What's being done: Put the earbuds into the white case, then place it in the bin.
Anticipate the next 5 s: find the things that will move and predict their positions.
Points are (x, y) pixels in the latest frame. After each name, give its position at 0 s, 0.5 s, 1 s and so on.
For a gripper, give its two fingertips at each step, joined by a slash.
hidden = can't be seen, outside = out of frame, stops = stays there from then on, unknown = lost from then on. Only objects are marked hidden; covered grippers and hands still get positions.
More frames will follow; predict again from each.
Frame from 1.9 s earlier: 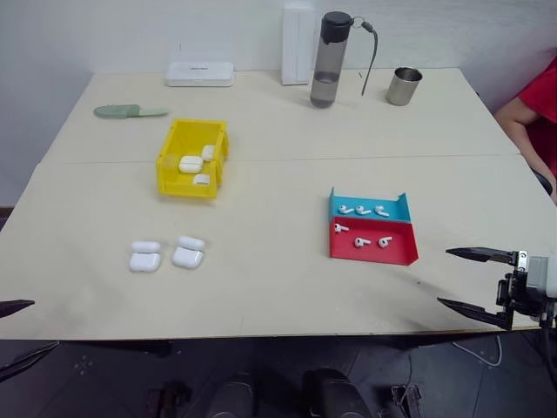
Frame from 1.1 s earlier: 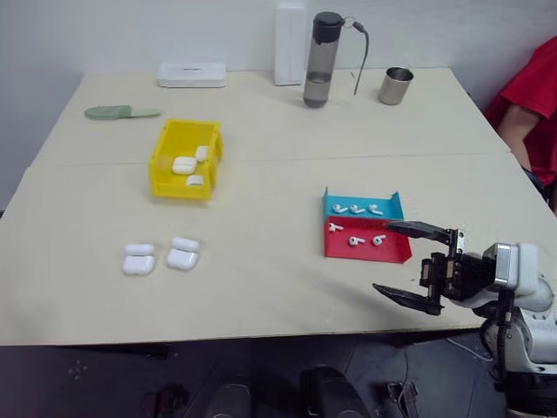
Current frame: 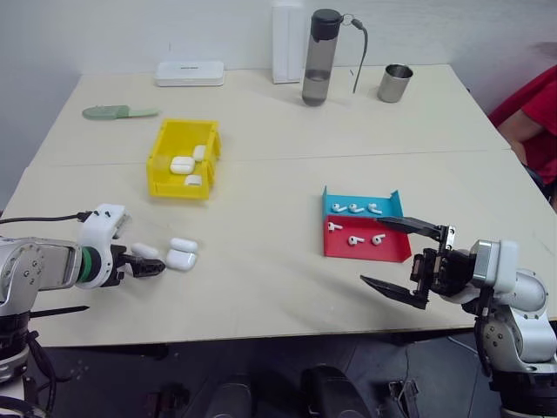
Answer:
white earbud case: (140, 260) (141, 260) (147, 257) (135, 256) (209, 263) (279, 271) (290, 279) (294, 283) stops
white earbud: (378, 239) (379, 239) (383, 240) (382, 240) (385, 241) (384, 241) (393, 242) stops
white earbud: (374, 208) (375, 208) (379, 210) (379, 209) (382, 210) (381, 210) (391, 211) (391, 210) (389, 208) stops
red and blue tray: (366, 226) (366, 226) (370, 227) (369, 227) (373, 227) (372, 227) (380, 229) (381, 228) (379, 226) stops
left gripper: (128, 259)/(165, 266) (129, 259)/(168, 267) (136, 254)/(168, 266) (128, 253)/(151, 275) (203, 254)/(222, 288) (273, 256)/(293, 298) (285, 262)/(302, 304) (289, 267)/(306, 308) stops
right gripper: (376, 219)/(360, 276) (376, 216)/(360, 273) (377, 223)/(362, 279) (397, 226)/(381, 279) (443, 250)/(422, 298) (491, 269)/(463, 310) (423, 234)/(414, 266) (391, 230)/(395, 259) (387, 231)/(392, 255) (386, 230)/(391, 248) (388, 233)/(391, 244)

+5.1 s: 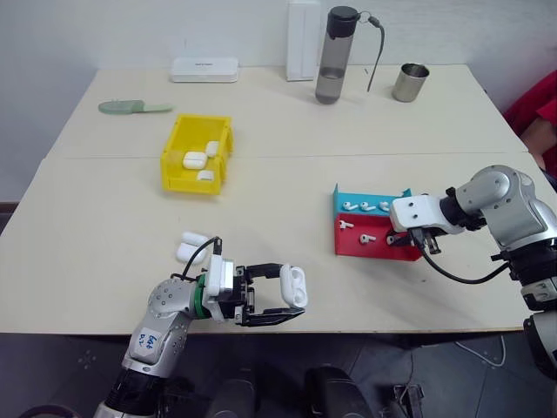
white earbud case: (293, 286) (295, 257) (296, 226) (300, 225) (303, 230) (303, 229) (303, 230) (305, 230) (301, 231) (302, 233) (302, 237)
white earbud: (392, 239) (376, 202) (338, 179) (317, 205) (301, 210) (310, 212) (314, 215) (319, 219) (313, 219) (315, 224) (312, 226)
left gripper: (288, 270)/(305, 311) (289, 242)/(308, 283) (290, 216)/(310, 253) (294, 215)/(314, 253) (297, 220)/(317, 260) (297, 219)/(316, 258) (297, 220)/(315, 259) (298, 221)/(316, 259) (296, 222)/(312, 259) (297, 225)/(312, 261) (297, 226)/(312, 266)
right gripper: (388, 233)/(391, 244) (372, 195)/(372, 208) (332, 170)/(328, 185) (312, 193)/(308, 212) (297, 199)/(293, 217) (305, 202)/(302, 219) (310, 205)/(306, 222) (314, 209)/(311, 226) (310, 209)/(306, 226) (312, 215)/(309, 231) (309, 218)/(307, 234)

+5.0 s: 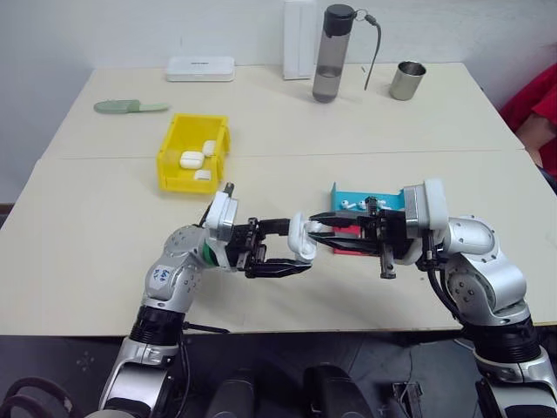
white earbud case: (302, 237) (297, 238) (281, 239) (286, 232) (291, 233) (292, 236) (292, 236) (291, 235) (291, 235) (291, 234) (291, 229)
white earbud: (312, 226) (303, 228) (286, 229) (291, 222) (295, 223) (295, 226) (296, 226) (295, 225) (294, 225) (294, 225) (295, 219)
white earbud: (384, 205) (389, 206) (377, 204) (387, 207) (386, 201) (382, 200) (376, 200) (377, 203) (379, 202) (379, 201) (373, 179)
red and blue tray: (376, 222) (380, 225) (368, 220) (378, 224) (375, 218) (370, 216) (363, 217) stops
left gripper: (297, 226)/(312, 266) (292, 226)/(307, 265) (276, 229)/(292, 264) (281, 221)/(298, 256) (285, 222)/(303, 257) (286, 226)/(304, 260) (286, 226)/(304, 260) (285, 225)/(304, 259) (285, 225)/(304, 258) (285, 225)/(304, 258) (285, 220)/(304, 253)
right gripper: (309, 218)/(307, 234) (367, 215)/(365, 267) (498, 248)/(473, 279) (419, 188)/(404, 219) (392, 175)/(381, 205) (392, 170)/(379, 199) (382, 179)/(373, 205) (377, 187)/(372, 207) (379, 192)/(374, 207) (379, 197)/(376, 206) (371, 172)/(369, 181)

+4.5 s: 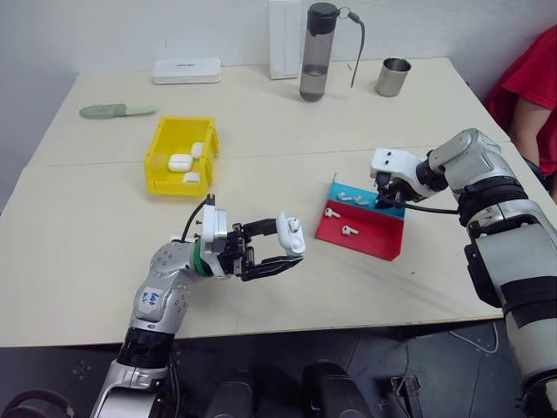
white earbud case: (291, 234) (291, 229) (291, 223) (296, 211) (303, 204) (303, 205) (300, 205) (298, 220) (306, 243) (304, 227) (212, 140)
white earbud: (294, 225) (295, 219) (295, 214) (300, 202) (306, 195) (306, 196) (304, 195) (302, 212) hidden hidden hidden
white earbud: (379, 201) (373, 179) (366, 156) (336, 168) (316, 196) (311, 206) (309, 211) (305, 228) hidden hidden hidden
left gripper: (285, 225)/(304, 258) (285, 220)/(304, 253) (285, 215)/(304, 249) (290, 205)/(310, 237) (296, 200)/(316, 230) (296, 200)/(316, 231) (294, 200)/(314, 229) (295, 210)/(307, 243) (304, 227)/(311, 261) (300, 213)/(309, 246) (199, 137)/(225, 153)
right gripper: (379, 197)/(376, 206) (371, 172)/(369, 181) (362, 147)/(361, 156) (330, 156)/(332, 164) (311, 184)/(311, 194) (307, 194)/(307, 205) (309, 200)/(308, 216) (357, 205)/(352, 237) (304, 234)/(302, 243) (340, 233)/(340, 237) (422, 186)/(386, 220)

